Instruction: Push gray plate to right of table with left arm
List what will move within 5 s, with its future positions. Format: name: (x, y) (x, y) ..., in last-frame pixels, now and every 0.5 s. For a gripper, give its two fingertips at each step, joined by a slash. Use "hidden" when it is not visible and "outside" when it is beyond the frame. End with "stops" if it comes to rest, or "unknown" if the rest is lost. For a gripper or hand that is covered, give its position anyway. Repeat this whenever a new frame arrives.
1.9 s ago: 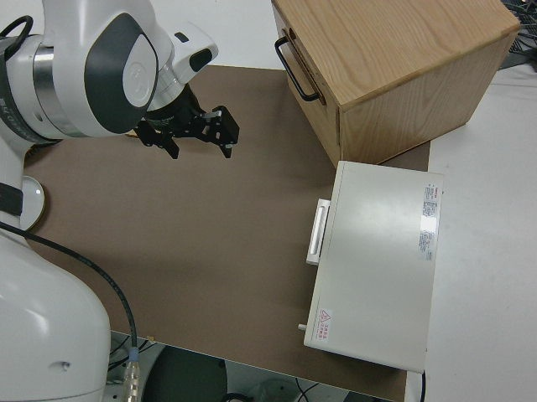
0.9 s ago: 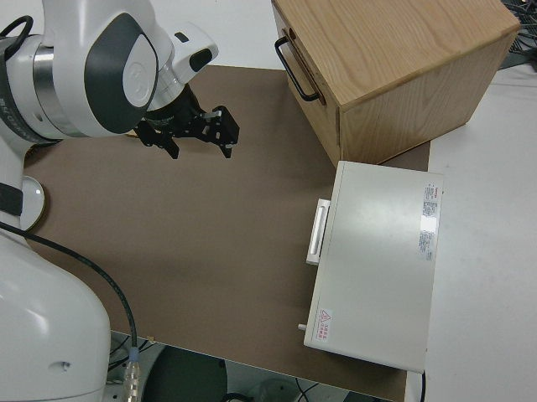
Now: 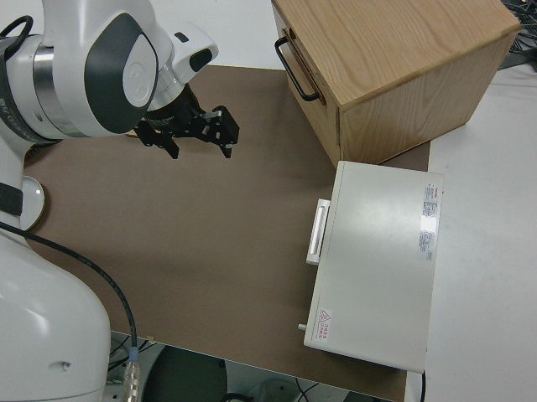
gray plate: (16, 205) (16, 205) (16, 205) (16, 205) (23, 206) (36, 207) (49, 208) (71, 213) (97, 221) (124, 229) (145, 230)
left gripper: outside outside outside outside outside outside (33, 207)/(31, 209) (48, 212)/(46, 215) (74, 221)/(72, 224) (100, 231)/(97, 233) (119, 233)/(117, 235)

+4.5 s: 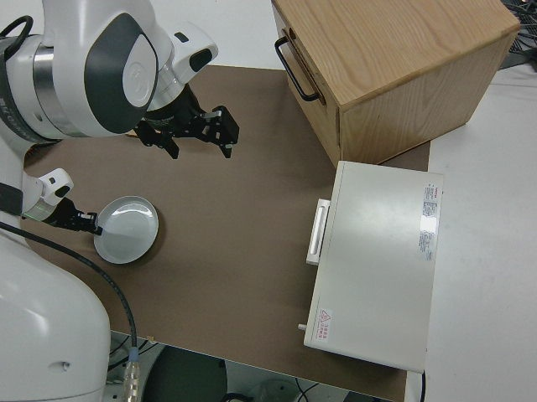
gray plate: (126, 229) (146, 230) (166, 231) (182, 232) stops
left gripper: (102, 231)/(99, 234) (121, 233)/(118, 235) (140, 234)/(137, 236) (153, 234)/(150, 236) (141, 227)/(138, 228) (129, 220)/(126, 221) (121, 214)/(117, 216) outside outside outside outside

